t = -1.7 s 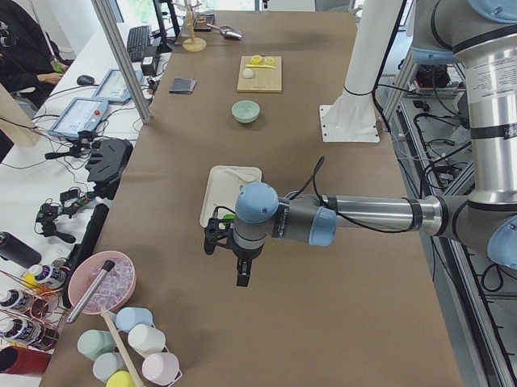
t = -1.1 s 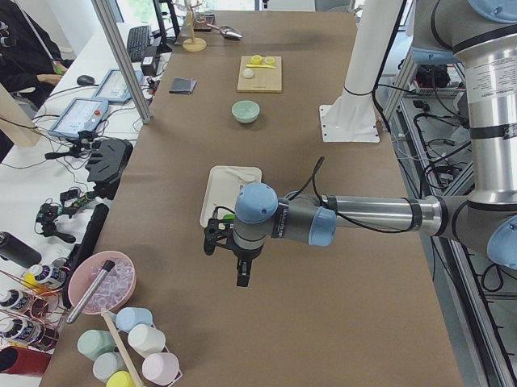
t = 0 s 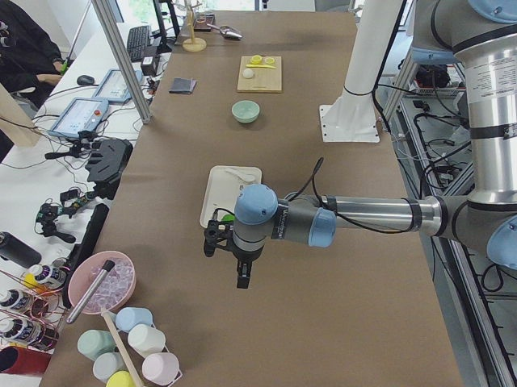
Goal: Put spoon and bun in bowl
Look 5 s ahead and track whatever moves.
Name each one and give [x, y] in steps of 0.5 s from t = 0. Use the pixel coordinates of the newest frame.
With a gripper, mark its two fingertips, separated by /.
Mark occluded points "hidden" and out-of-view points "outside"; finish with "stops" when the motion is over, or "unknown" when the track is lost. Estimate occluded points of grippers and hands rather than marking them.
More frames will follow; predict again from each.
robot's left gripper: [241, 282]/[244, 253] [241, 283]/[244, 253] [241, 283]/[244, 253] [241, 282]/[244, 253] [238, 276]/[243, 247] [216, 235]/[227, 211] [216, 188]/[230, 169] [226, 163]/[238, 147] [228, 171]/[237, 160] [228, 175]/[237, 164] [230, 176]/[238, 166]
robot's right gripper: [266, 9]/[267, 3] [266, 9]/[267, 2] [266, 9]/[267, 2] [266, 9]/[267, 2] [265, 8]/[266, 2] [263, 8]/[264, 2] [262, 9]/[262, 4] [260, 11]/[259, 6] [259, 14]/[258, 9] stops

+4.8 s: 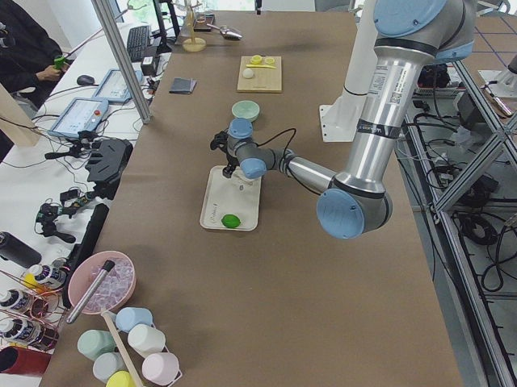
white spoon: [242, 175] [242, 175] [242, 175] [240, 162] [238, 148] [237, 135] [234, 109] [231, 87] [230, 86] [229, 85] [234, 90]
robot's left gripper: [229, 176]/[238, 166] [231, 176]/[239, 166] [233, 178]/[239, 170] [237, 173]/[239, 170] [239, 165]/[241, 162] [233, 136]/[234, 133] [231, 102]/[231, 99] [228, 88]/[228, 85] [226, 89]/[226, 86] [226, 87]/[226, 84] [231, 88]/[231, 85]
robot's right gripper: [259, 16]/[258, 11] [259, 18]/[258, 13] [259, 18]/[258, 13] [259, 18]/[258, 13] [260, 18]/[258, 13] [260, 24]/[257, 20] [252, 50]/[251, 44] [248, 75]/[247, 68] [248, 79]/[248, 72] [246, 75]/[246, 72] [243, 66]/[243, 64]

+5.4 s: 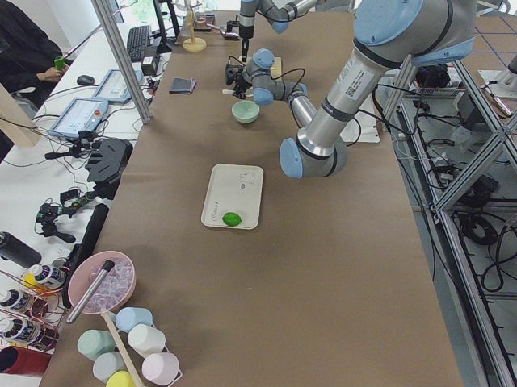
white spoon: [238, 94] [239, 98] [238, 107] hidden hidden [238, 110] stops
white bun: hidden hidden hidden hidden [250, 84] [250, 101] [245, 104] [243, 111] stops
robot's left gripper: [234, 95]/[234, 92] [234, 100]/[234, 97] [233, 102]/[235, 96] [225, 103]/[229, 86] [201, 135]/[211, 116] [180, 164]/[195, 142] [178, 171]/[193, 149] [178, 172]/[192, 150] [179, 175]/[193, 153] [180, 191]/[194, 169] [183, 224]/[196, 200]
robot's right gripper: [244, 63]/[244, 61] [246, 62]/[246, 61] [246, 63]/[246, 62] [244, 67]/[244, 66] [249, 86]/[250, 85] [251, 104]/[251, 103] [243, 108]/[243, 107] [239, 107]/[241, 102] [237, 97]/[240, 90] [243, 66]/[242, 57] [238, 44]/[238, 34]

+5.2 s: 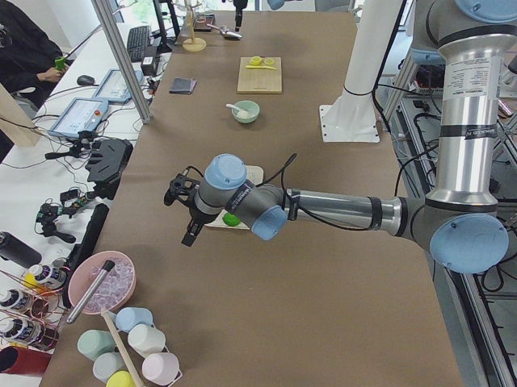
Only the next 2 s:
robot's left gripper: [187, 245]/[200, 220] [200, 280]/[208, 250] [210, 274]/[213, 243] [217, 274]/[218, 242] [218, 269]/[220, 239]
robot's right gripper: [238, 29]/[237, 19] [254, 11]/[252, 3] [264, 7]/[263, 1] [269, 7]/[268, 1] [269, 8]/[268, 2]

